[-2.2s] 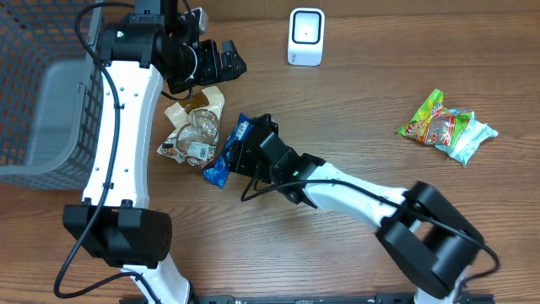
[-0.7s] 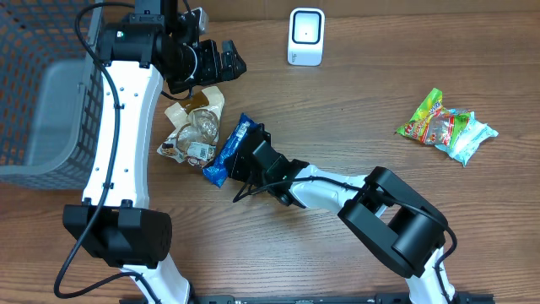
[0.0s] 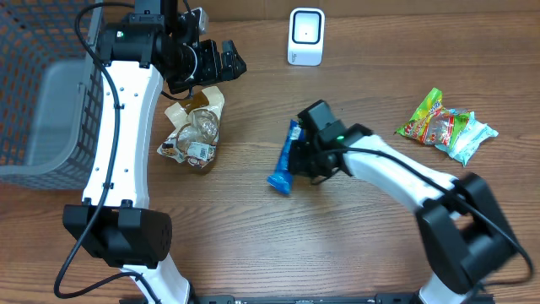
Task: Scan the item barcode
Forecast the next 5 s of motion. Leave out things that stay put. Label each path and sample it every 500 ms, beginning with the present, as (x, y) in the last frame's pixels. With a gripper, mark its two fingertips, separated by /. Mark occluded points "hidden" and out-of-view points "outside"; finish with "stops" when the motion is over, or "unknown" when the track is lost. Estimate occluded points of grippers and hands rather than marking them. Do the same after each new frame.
blue snack packet: (288, 157) (312, 146) (328, 121) (326, 136) (324, 163) (332, 192) (339, 193) (339, 194) (339, 192) (334, 150) (320, 110)
robot's right gripper: (293, 168)/(293, 168) (321, 167)/(321, 167) (339, 138)/(339, 137) (343, 145)/(343, 145) (328, 137)/(328, 137) (316, 153)/(316, 153) (338, 187)/(359, 178) (335, 208)/(358, 195) (346, 204)/(351, 201) (346, 168)/(348, 167) (323, 127)/(326, 126)

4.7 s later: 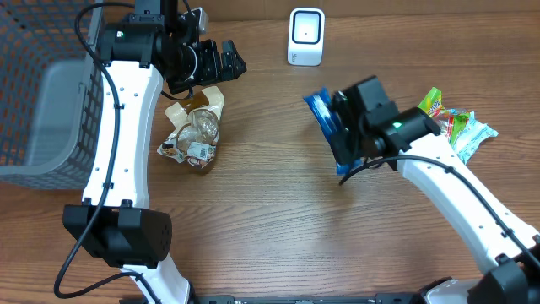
blue snack packet: (332, 131) (314, 99) (307, 81) (312, 118) (316, 141) (316, 145) (316, 145) (315, 144) (315, 141) (318, 135) (332, 115)
robot's right gripper: (339, 143)/(341, 142) (323, 125)/(326, 124) (320, 106)/(322, 105) (321, 130)/(323, 129) (310, 153)/(331, 148) (339, 138)/(354, 146) (332, 165)/(343, 178) (324, 168)/(334, 183) (325, 158)/(334, 174) (328, 162)/(329, 164) (348, 141)/(350, 142)

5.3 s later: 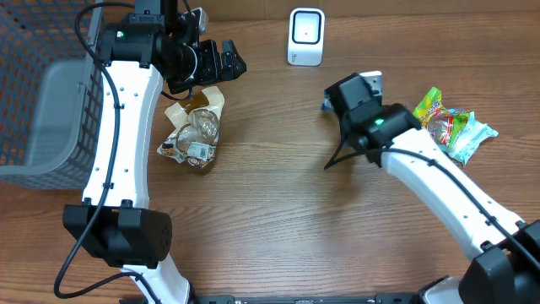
blue snack packet: (341, 103) (334, 63) (327, 24) (329, 8) (316, 14) (314, 15) (314, 15) (317, 15) (416, 9) (488, 34) (476, 66)
robot's right gripper: (369, 120)/(372, 119) (355, 50)/(358, 49) (341, 40)/(344, 38) (342, 23)/(344, 21) (332, 27)/(334, 26) (329, 27)/(331, 25) (331, 25)/(332, 23) (330, 30)/(332, 29) (461, 11)/(464, 13) (480, 72)/(482, 74) (470, 96)/(473, 98)

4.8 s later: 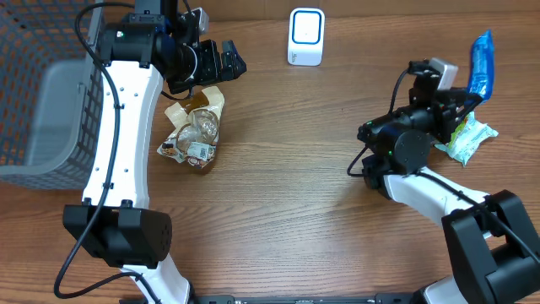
blue snack packet: (481, 67) (469, 65) (457, 64) (445, 63) (490, 106) (467, 131) stops
robot's left gripper: (201, 80)/(240, 68) (201, 80)/(240, 68) (201, 80)/(240, 68) (201, 80)/(240, 68) (201, 80)/(240, 68) (201, 80)/(240, 68) (201, 80)/(240, 68) (201, 81)/(240, 69) (169, 100)/(196, 94) (183, 109)/(198, 108) (193, 132)/(215, 132)
robot's right gripper: (472, 97)/(475, 98) (454, 88)/(456, 88) (415, 89)/(417, 88) (483, 97)/(487, 98) (504, 135)/(508, 139) (475, 111)/(508, 140) (391, 99)/(416, 108) (315, 110)/(340, 121) (311, 115)/(338, 126) (309, 122)/(339, 130) (309, 124)/(338, 130)

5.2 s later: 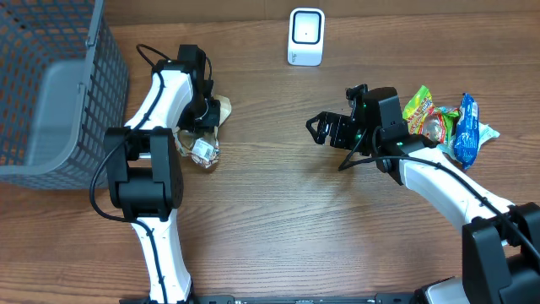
beige and clear snack bag: (200, 131) (219, 116) (252, 78) (277, 55) (287, 55) (298, 54) (302, 60) (301, 70) (312, 79) stops
robot's left gripper: (206, 130)/(207, 130) (220, 123)/(221, 123) (245, 62)/(246, 61) (291, 46)/(292, 45) (304, 49)/(305, 48) (312, 49)/(313, 48) (313, 66)/(314, 65) (313, 69)/(313, 69) (327, 77)/(327, 77) stops
robot's right gripper: (308, 124)/(338, 130) (315, 123)/(344, 132) (330, 122)/(356, 137) (330, 125)/(356, 140) (327, 123)/(351, 138) (329, 108)/(346, 123) (343, 86)/(344, 93) (333, 90)/(331, 81) (325, 86)/(324, 77) (314, 93)/(314, 87) (310, 92)/(310, 89)

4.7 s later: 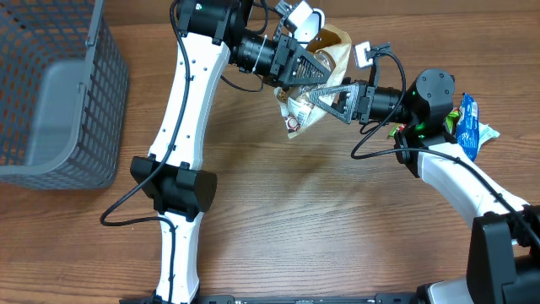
beige and clear snack bag: (313, 80) (312, 79) (310, 85) (312, 117) (312, 133) (315, 105) (319, 67) (317, 63) (311, 71) (316, 52) (320, 69)
robot's left gripper: (328, 77)/(328, 77) (321, 75)/(323, 74) (301, 47)/(304, 42) (258, 39)/(267, 28) (234, 54)/(252, 43) (208, 61)/(243, 45) (203, 61)/(240, 46) stops
robot's right gripper: (310, 95)/(311, 89) (310, 91)/(310, 88) (310, 91)/(310, 90) (315, 118)/(317, 118) (316, 151)/(317, 151) (321, 126)/(321, 126) (317, 104)/(317, 104) (321, 73)/(321, 73) (312, 88)/(312, 88) (320, 66)/(320, 66) (321, 72)/(321, 72)

